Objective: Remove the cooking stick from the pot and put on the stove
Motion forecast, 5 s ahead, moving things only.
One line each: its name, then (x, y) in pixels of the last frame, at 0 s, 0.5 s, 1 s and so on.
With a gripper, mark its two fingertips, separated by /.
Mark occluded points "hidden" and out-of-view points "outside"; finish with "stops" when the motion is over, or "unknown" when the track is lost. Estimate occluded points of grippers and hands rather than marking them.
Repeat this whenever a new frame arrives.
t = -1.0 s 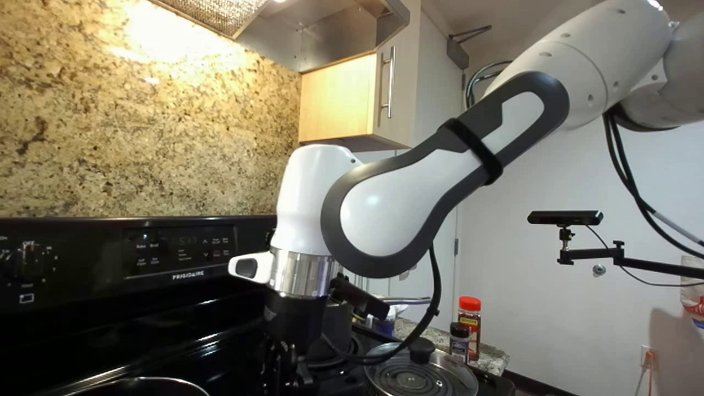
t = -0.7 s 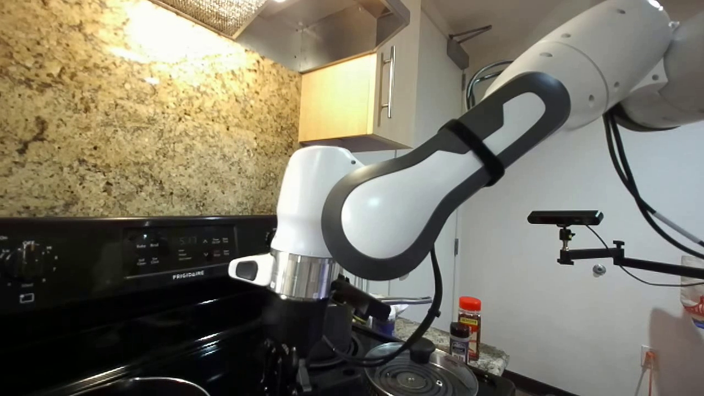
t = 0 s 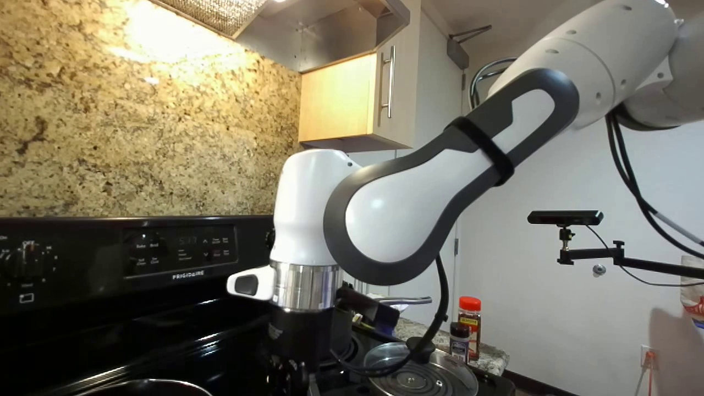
dark pot with silver rim: (145, 389) (160, 391) (183, 394) (186, 394) hidden hidden hidden hidden hidden hidden hidden
gripper: outside outside outside outside outside outside outside outside (276, 383)/outside (297, 303)/(316, 325) (348, 252)/(359, 260)

